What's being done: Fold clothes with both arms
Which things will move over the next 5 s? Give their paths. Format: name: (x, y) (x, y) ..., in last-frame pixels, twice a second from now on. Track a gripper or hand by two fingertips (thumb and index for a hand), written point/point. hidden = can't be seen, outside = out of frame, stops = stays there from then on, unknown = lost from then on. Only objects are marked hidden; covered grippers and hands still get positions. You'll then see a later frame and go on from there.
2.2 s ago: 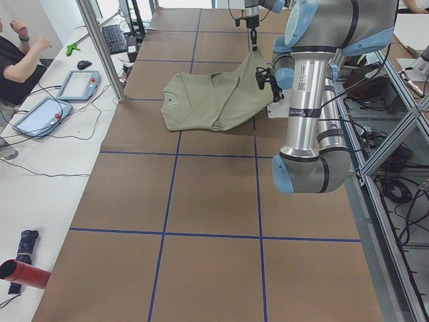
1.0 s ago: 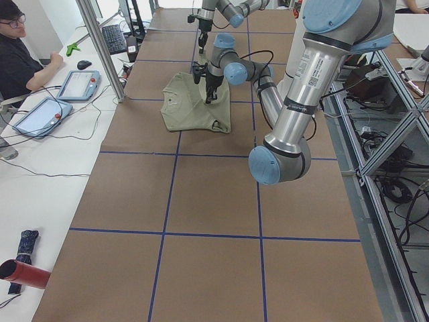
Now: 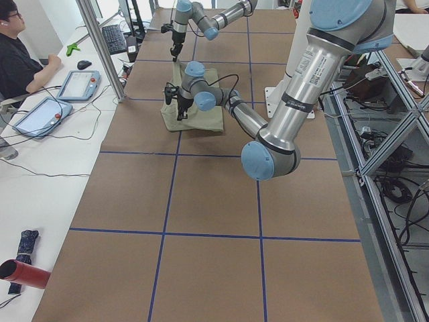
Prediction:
robot's left gripper: (179, 120)/(179, 120) (173, 128)/(173, 127) (170, 124)/(170, 124) (168, 124)/(168, 124) (168, 124)/(168, 124) (168, 127)/(167, 119) (168, 127)/(166, 114) stops
robot's right gripper: (175, 62)/(175, 62) (173, 64)/(174, 63) (173, 64)/(174, 64) (174, 64)/(174, 64) (173, 65)/(174, 64) (172, 66)/(175, 64) (180, 69)/(185, 65) (198, 71)/(201, 66) (204, 74)/(207, 69) (209, 75)/(212, 70) (213, 76)/(215, 70)

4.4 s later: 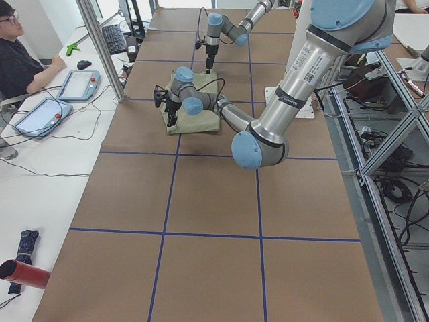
olive green shirt: (191, 103) (191, 103) (191, 103) (191, 103) (191, 103) (196, 100) (211, 90) (226, 81) (231, 79) stops
robot's left gripper: (169, 126)/(167, 113) (169, 126)/(167, 113) (169, 126)/(167, 113) (169, 126)/(167, 112) (169, 125)/(167, 112) (169, 124)/(167, 110) (169, 122)/(167, 109) (171, 121)/(168, 107) (174, 120)/(171, 107) (193, 113)/(190, 99) (219, 107)/(214, 94)
robot's right gripper: (208, 75)/(211, 70) (212, 75)/(215, 70) (213, 77)/(216, 71) (214, 77)/(216, 72) (215, 76)/(215, 76) (218, 73)/(218, 73) (235, 65)/(235, 65) (260, 60)/(260, 60) (272, 60)/(271, 57) (255, 56)/(254, 52) (234, 48)/(236, 45)

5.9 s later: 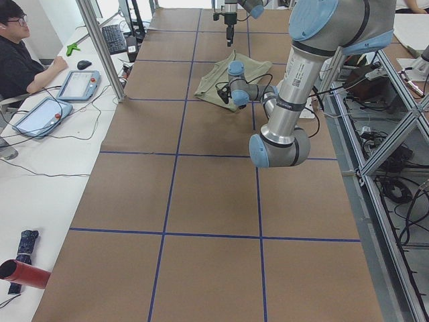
olive green shirt: (233, 79) (233, 79) (233, 79) (231, 80) (225, 85) (219, 89) (210, 93) (198, 97) (192, 100) (190, 100) (188, 101)
human hand on the right: (57, 57)/(62, 58) (57, 57)/(62, 58) (57, 58)/(62, 58) (56, 57)/(60, 57) (49, 54)/(52, 52) (42, 51)/(44, 48) (41, 52)/(43, 48) (48, 56)/(51, 54) (51, 58)/(55, 56) stops
robot's left gripper: (240, 108)/(232, 98) (242, 110)/(234, 101) (240, 110)/(233, 102) (236, 106)/(235, 105) (228, 106)/(227, 105) (204, 109)/(203, 108) (180, 108)/(179, 107) (159, 109)/(159, 108) (150, 102)/(150, 101) (148, 106)/(148, 98) (149, 107)/(148, 93)
robot's right gripper: (230, 48)/(231, 45) (229, 48)/(231, 45) (229, 48)/(231, 45) (229, 47)/(231, 45) (228, 47)/(230, 44) (227, 46)/(229, 44) (224, 46)/(226, 44) (223, 46)/(226, 44) (223, 46)/(226, 44) (222, 47)/(224, 45) (218, 51)/(221, 48)

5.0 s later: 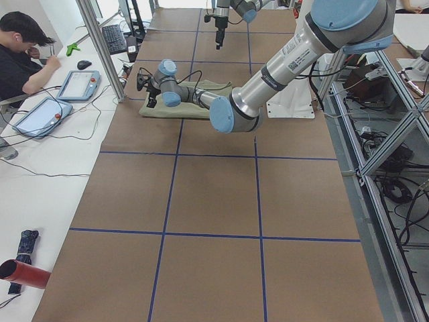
robot's left gripper: (148, 106)/(148, 92) (162, 113)/(163, 99) (177, 109)/(177, 94) (181, 107)/(181, 92) stops
robot's right gripper: (219, 50)/(221, 47) (216, 60)/(217, 56) (215, 74)/(215, 66) (222, 87)/(220, 78) (225, 89)/(222, 80) (226, 89)/(223, 79) (226, 86)/(223, 76) (226, 80)/(223, 71) (219, 82)/(216, 73) (208, 83)/(205, 73) (203, 87)/(200, 77)

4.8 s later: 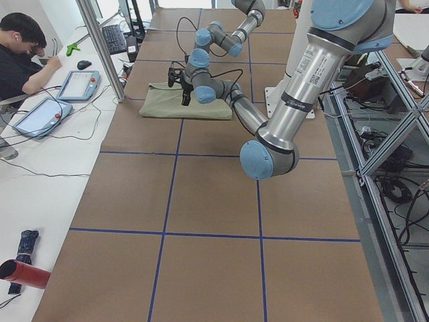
robot's left gripper: (183, 105)/(184, 89) (183, 104)/(184, 89) (183, 104)/(184, 89) (183, 104)/(184, 89) (183, 104)/(184, 88) (183, 102)/(184, 87) (183, 98)/(184, 83) stops
robot's right gripper: (204, 85)/(201, 76) (203, 88)/(200, 78) (203, 86)/(200, 77) (201, 80)/(199, 70) (198, 72)/(196, 64) (187, 80)/(185, 71) (183, 85)/(181, 76) (183, 86)/(181, 76) (184, 86)/(181, 76) (182, 83)/(179, 74) (181, 83)/(179, 73)

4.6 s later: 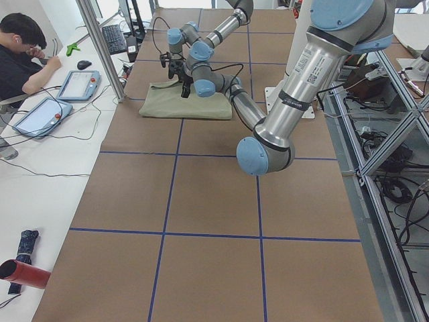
robot's left gripper: (183, 96)/(184, 81) (183, 95)/(184, 80) (182, 95)/(184, 79) (181, 95)/(182, 79) (181, 95)/(182, 80) (180, 95)/(182, 80) (180, 95)/(181, 80) (180, 95)/(181, 80) (180, 95)/(181, 80) (191, 101)/(190, 86) (208, 109)/(204, 94)
robot's right gripper: (181, 83)/(179, 73) (181, 83)/(179, 73) (178, 80)/(176, 70) (173, 78)/(171, 68) (165, 83)/(163, 73) (166, 88)/(163, 78) (165, 87)/(163, 76) (162, 79)/(161, 69) (160, 75)/(159, 66) (168, 69)/(167, 60) (183, 67)/(182, 60)

